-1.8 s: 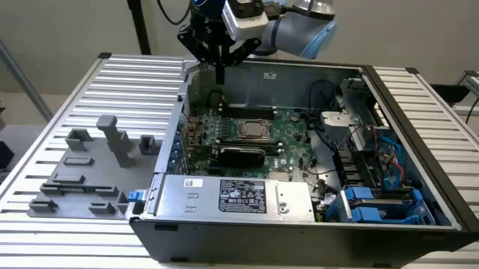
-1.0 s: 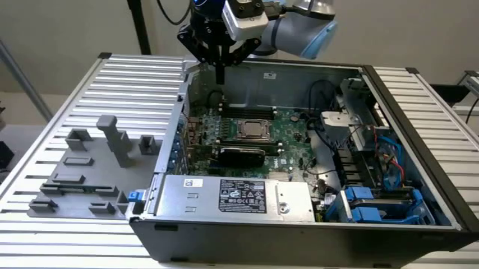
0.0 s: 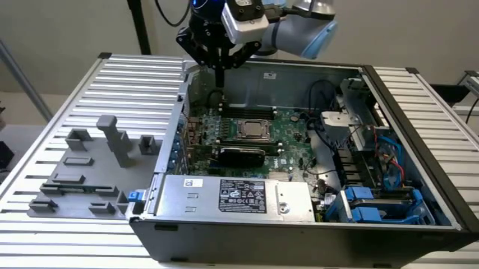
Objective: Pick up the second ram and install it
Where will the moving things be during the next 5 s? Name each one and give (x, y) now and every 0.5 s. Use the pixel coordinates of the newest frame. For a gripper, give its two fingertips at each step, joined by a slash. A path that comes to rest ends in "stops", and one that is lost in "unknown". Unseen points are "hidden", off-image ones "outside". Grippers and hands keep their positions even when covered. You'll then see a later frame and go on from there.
gripper: (222, 86)/(221, 86) (217, 93)/(216, 93) (206, 98)/(205, 98) (191, 100)/(191, 100) (177, 102)/(177, 102) (163, 104)/(162, 104) (149, 107)/(148, 107) (135, 109)/(134, 109) (121, 111)/(121, 111) (107, 114)/(107, 114) (94, 116)/(93, 116)

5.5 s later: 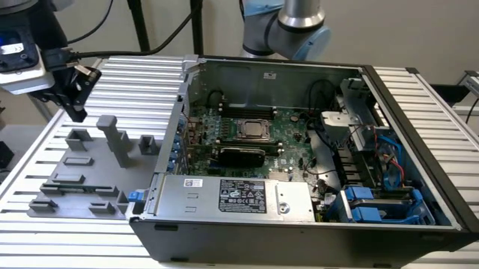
gripper: (80, 119)/(80, 119) (66, 122)/(65, 122) (56, 126)/(56, 126) (54, 129)/(54, 129) (54, 130)/(53, 130) (54, 130)/(53, 130) (54, 130)/(53, 130) (54, 130)/(53, 130) stops

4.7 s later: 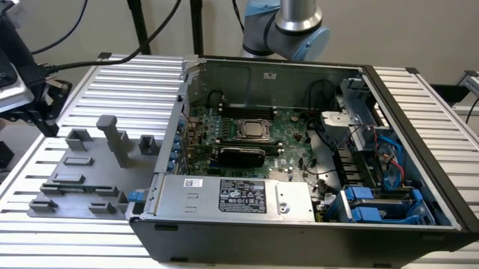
gripper: (55, 133)/(54, 133) (55, 134)/(55, 134) (55, 135)/(55, 135) (56, 136)/(55, 136) (56, 137)/(56, 138) (56, 139)/(56, 139) (57, 140)/(56, 140) (57, 141)/(57, 142) stops

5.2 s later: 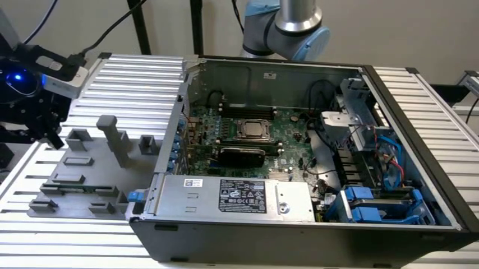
gripper: (58, 145)/(57, 146) (58, 147)/(58, 147) (58, 148)/(58, 148) (58, 149)/(58, 149) (59, 150)/(58, 150) (59, 152)/(59, 152) (59, 154)/(58, 155) (59, 156)/(59, 156) (61, 157)/(61, 158) (64, 160)/(64, 160) (66, 162)/(66, 162)

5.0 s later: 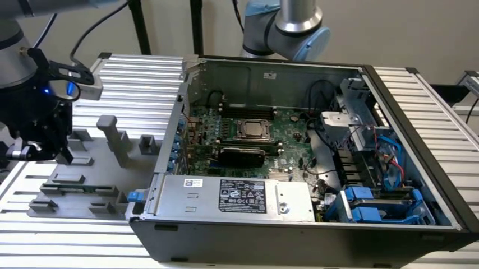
gripper: (66, 162)/(66, 162) (68, 163)/(68, 164) (69, 165)/(69, 165) (71, 168)/(71, 168) (73, 171)/(73, 171) (73, 171)/(73, 171) (73, 171)/(73, 171) (73, 171)/(73, 171) (73, 170)/(72, 172) (75, 167)/(70, 176) (77, 166)/(70, 178)

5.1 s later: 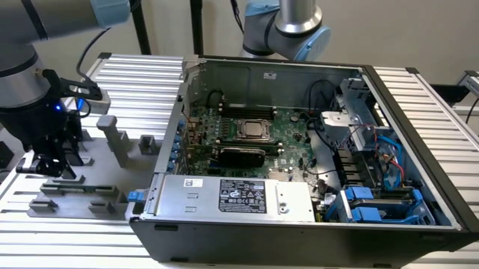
gripper: (77, 166)/(70, 179) (79, 169)/(72, 181) (79, 172)/(73, 184) (79, 175)/(73, 187) (79, 177)/(74, 189) (81, 180)/(75, 192) (83, 183)/(77, 194) (83, 184)/(78, 196) (83, 185)/(78, 195) (83, 186)/(79, 194) (82, 188)/(80, 192)

